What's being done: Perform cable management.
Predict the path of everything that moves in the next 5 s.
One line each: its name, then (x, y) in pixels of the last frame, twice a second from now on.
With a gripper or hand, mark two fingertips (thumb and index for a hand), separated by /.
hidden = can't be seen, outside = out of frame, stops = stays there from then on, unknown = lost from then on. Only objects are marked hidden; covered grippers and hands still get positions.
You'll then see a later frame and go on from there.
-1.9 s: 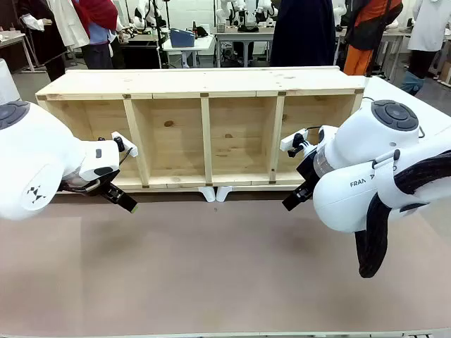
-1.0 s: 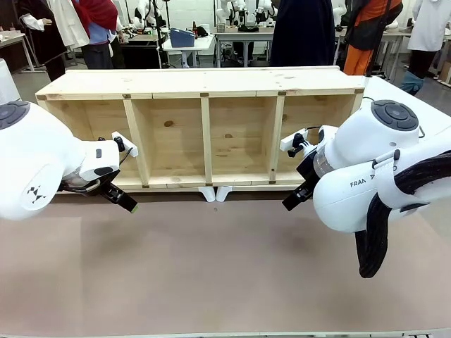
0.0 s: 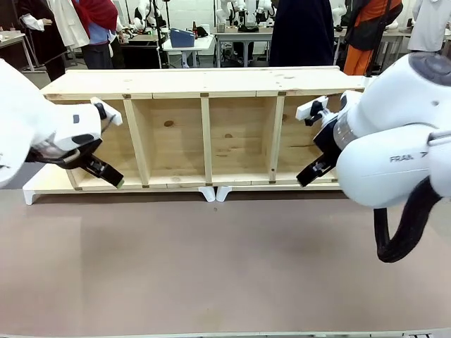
black power cable with plug: hidden hidden (388, 123) (387, 123) (386, 124) (387, 126) (388, 129) (333, 94) (278, 59) hidden hidden
hand on the left: outside outside outside outside outside outside outside outside (259, 54)/(264, 59) (227, 62)/(224, 66) (119, 35)/(116, 39)
hand on the right: outside outside outside (361, 129)/(367, 126) outside outside (357, 125)/(362, 122) (317, 96)/(321, 97) (277, 66)/(280, 71) outside outside
robot's left gripper: (125, 188)/(99, 173) (104, 156)/(72, 141) (53, 134)/(9, 116) (30, 135)/outside (32, 140)/outside stops
robot's right gripper: (326, 169)/(300, 185) (354, 145)/(324, 163) (403, 121)/(364, 139) (418, 122)/(377, 140) stops

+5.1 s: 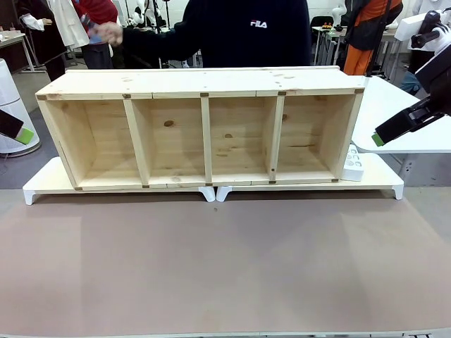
black power cable with plug: hidden hidden hidden hidden hidden hidden hidden (162, 204) (155, 208) (146, 213) (142, 218)

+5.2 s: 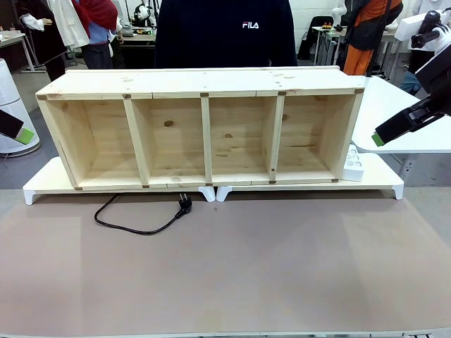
robot's right gripper: (418, 123)/(377, 140) (418, 123)/(377, 140) (418, 123)/(377, 140) (418, 123)/(377, 140) (406, 121)/(368, 142) (357, 111)/(329, 141) (301, 109)/(283, 141) (251, 121)/(241, 153) (215, 140)/(209, 171) (198, 157)/(192, 185) (190, 164)/(183, 192)

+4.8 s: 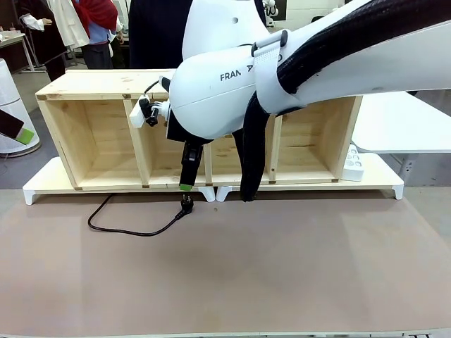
robot's right gripper: (192, 161)/(185, 189) (188, 164)/(182, 192) (188, 165)/(181, 193) (187, 165)/(181, 193) (174, 166)/(177, 192) (164, 180)/(174, 202) (164, 189)/(177, 210) (164, 201)/(178, 220) (172, 203)/(189, 220) stops

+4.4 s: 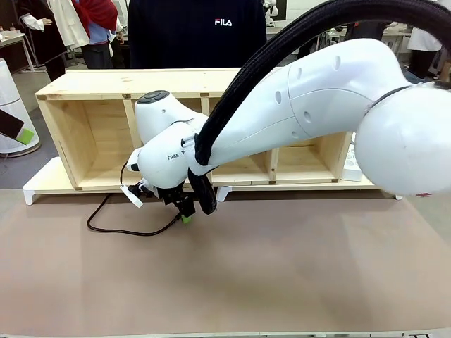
robot's right gripper: (171, 204)/(187, 221) (170, 203)/(186, 220) (176, 204)/(190, 219) (180, 209)/(187, 217) (182, 213)/(185, 217) stops

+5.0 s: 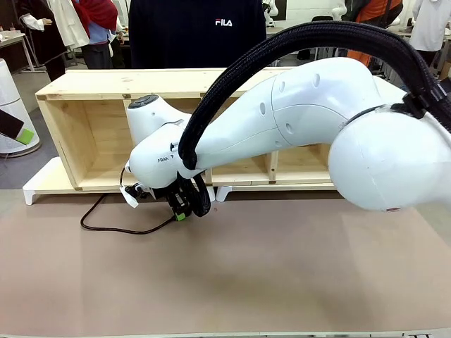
black power cable with plug: (133, 222) (139, 227) (146, 231) (160, 230) (167, 222) (169, 219) (172, 219) (182, 211) (203, 200) (233, 187) (257, 183)
robot's right gripper: (180, 216)/(182, 219) (184, 220)/(186, 223) (194, 228)/(195, 232) (213, 234)/(213, 239) (226, 230)/(223, 234) (230, 231)/(227, 235) (230, 230)/(227, 234) (233, 228)/(229, 231) (263, 214)/(259, 216) (299, 193)/(294, 193) (339, 187)/(334, 186)

